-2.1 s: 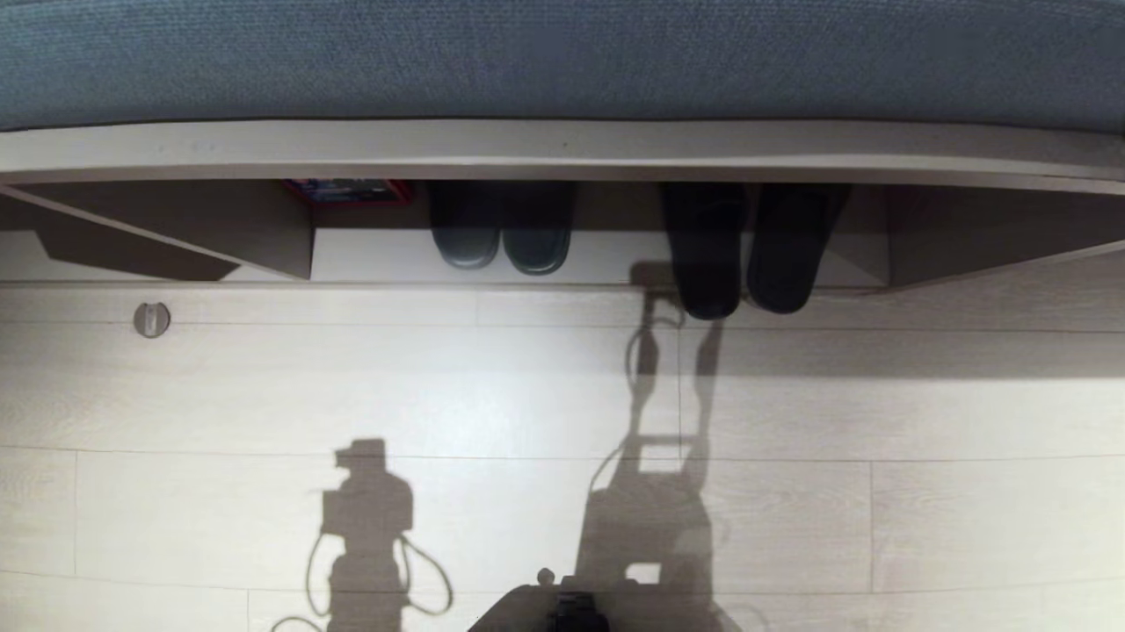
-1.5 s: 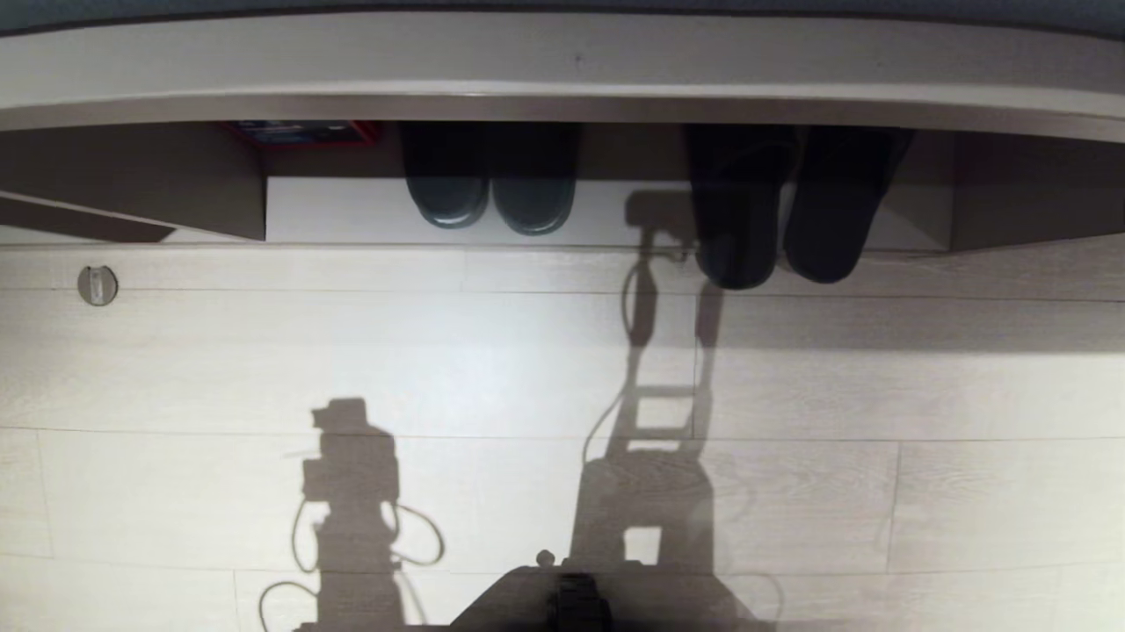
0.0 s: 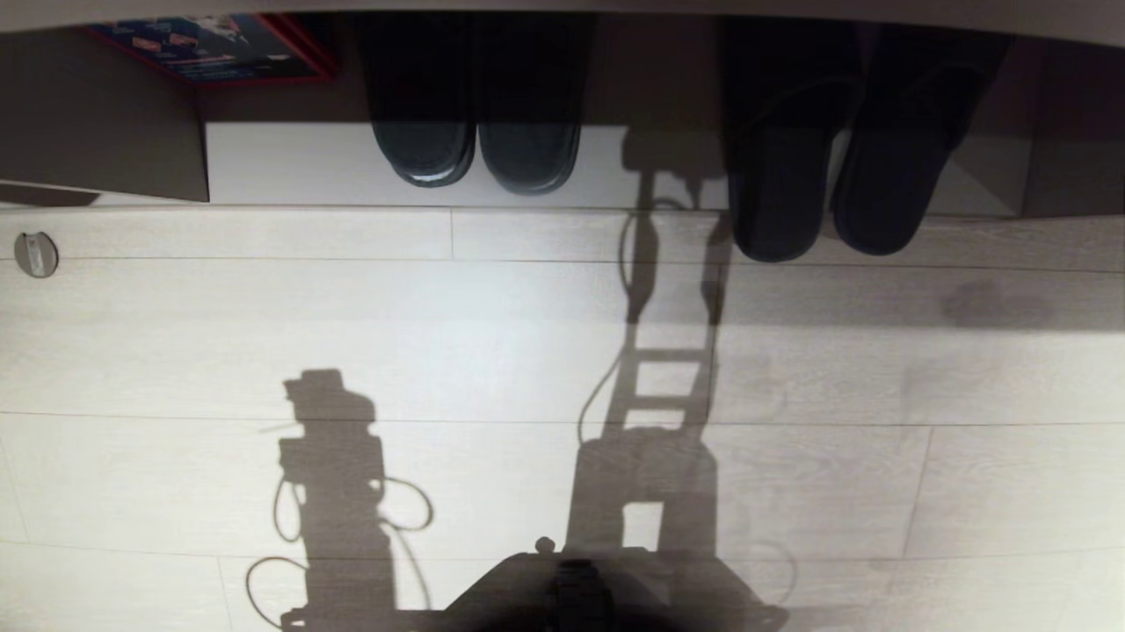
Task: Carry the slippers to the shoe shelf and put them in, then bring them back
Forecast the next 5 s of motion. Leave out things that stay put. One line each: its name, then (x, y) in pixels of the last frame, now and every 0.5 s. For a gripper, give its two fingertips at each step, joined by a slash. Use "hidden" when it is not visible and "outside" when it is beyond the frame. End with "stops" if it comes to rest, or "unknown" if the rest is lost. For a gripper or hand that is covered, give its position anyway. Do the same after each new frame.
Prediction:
black cloth slipper: (787, 123) (787, 123) (787, 123) (787, 123) (787, 123) (787, 123) (788, 117) (795, 101) (809, 94) (829, 124) (881, 218)
black cloth slipper: (914, 123) (914, 123) (914, 123) (914, 123) (914, 123) (915, 123) (918, 122) (923, 120) (934, 118) (966, 143) (1018, 201)
robot's right gripper: outside (1005, 315)/(1040, 306) (882, 254)/(956, 230) (884, 187)/(988, 156) (866, 131)/(983, 102) (856, 92)/(976, 67) (846, 90)/(963, 67) (860, 66)/(940, 53) (898, 52)/(901, 52) (908, 87)/(912, 87) (960, 187)/(964, 186)

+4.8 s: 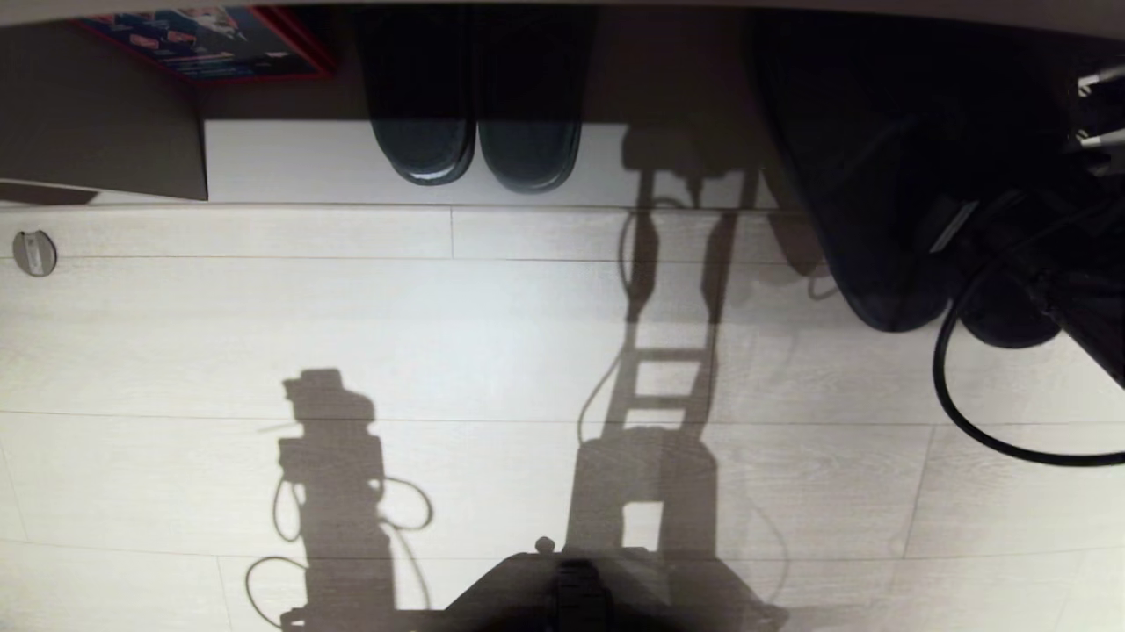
black cloth slipper: (847, 162) (932, 302) (1016, 442) (1078, 541) (1107, 567) (1087, 574) stops
black cloth slipper: (995, 179) (1053, 234) (1111, 290) hidden hidden hidden hidden hidden hidden hidden hidden
robot's right gripper: (945, 131)/(948, 130) (991, 286)/(995, 285) outside outside outside outside stops

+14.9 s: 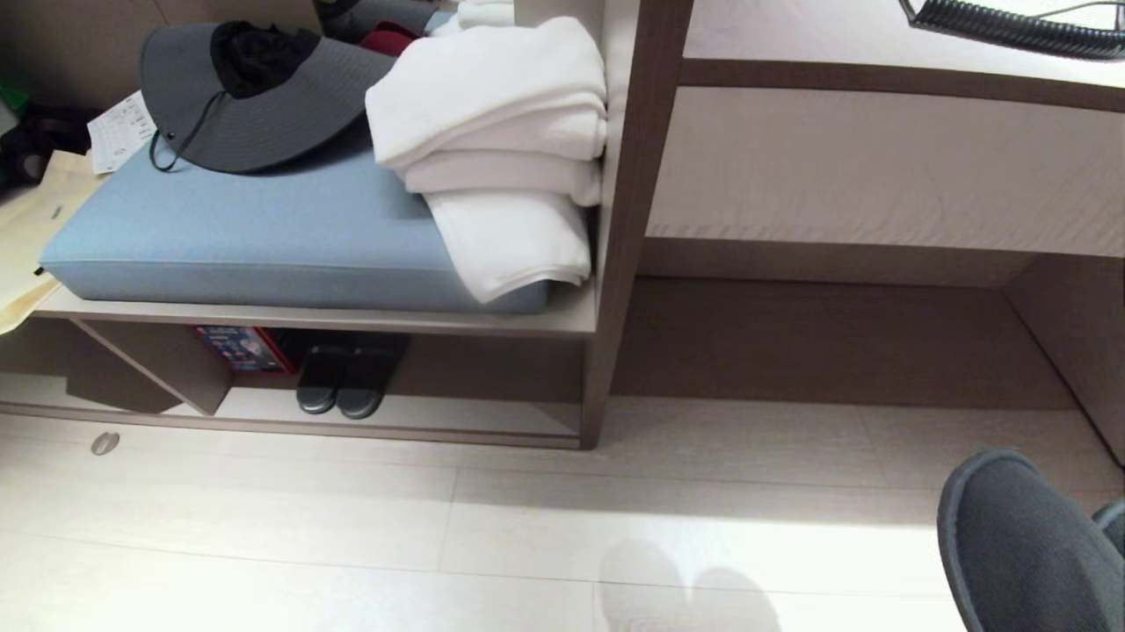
black cloth slipper: (1049, 597) (1049, 597) (1049, 597) (1048, 597) (1048, 597) (1048, 597) (1048, 597) (1048, 597) (1050, 590) (1023, 526) (924, 387)
black cloth slipper: (1114, 528) (1114, 528) (1114, 528) (1114, 528) (1114, 528) (1114, 528) (1114, 528) (1114, 528) (1114, 528) hidden (1059, 405)
robot's right gripper: outside outside outside outside outside outside outside outside outside outside (1015, 362)/(1019, 362)

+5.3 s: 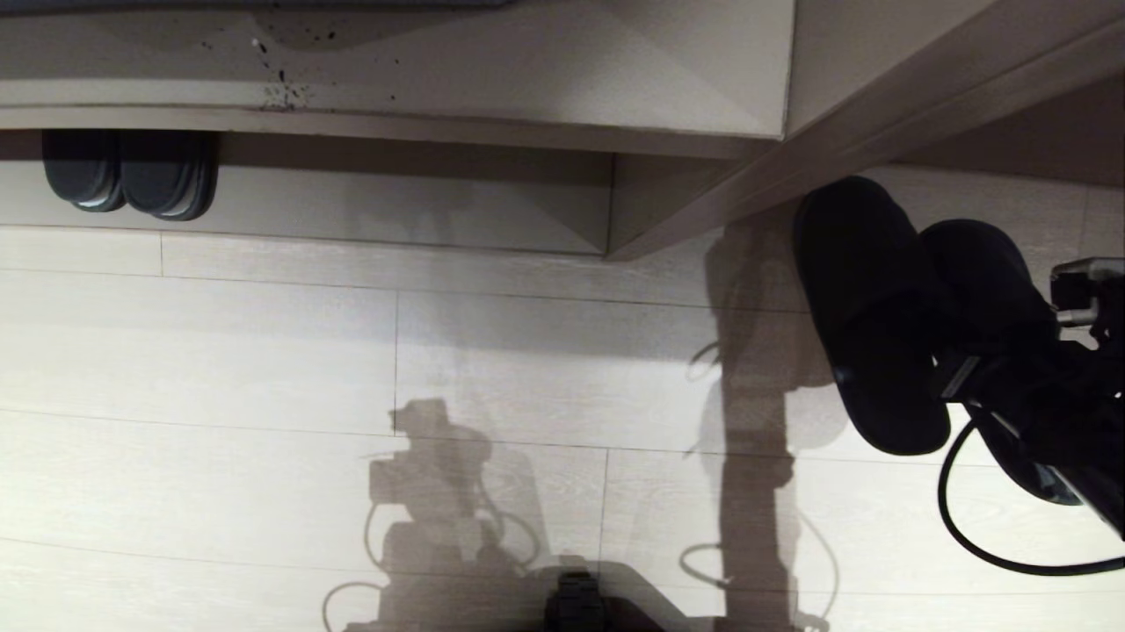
black cloth slipper: (872, 312) (821, 316) (801, 314) (783, 311) (768, 309) stops
black cloth slipper: (1009, 356) (923, 358) (894, 352) (868, 346) (846, 341) stops
robot's right gripper: (967, 310)/(970, 310) (902, 315)/(904, 316) (869, 320)/(871, 320) (836, 330)/(864, 329) (827, 348)/(887, 343) (828, 383)/(900, 371) (893, 392)/(947, 377) (1058, 416)/(1061, 415) outside outside outside

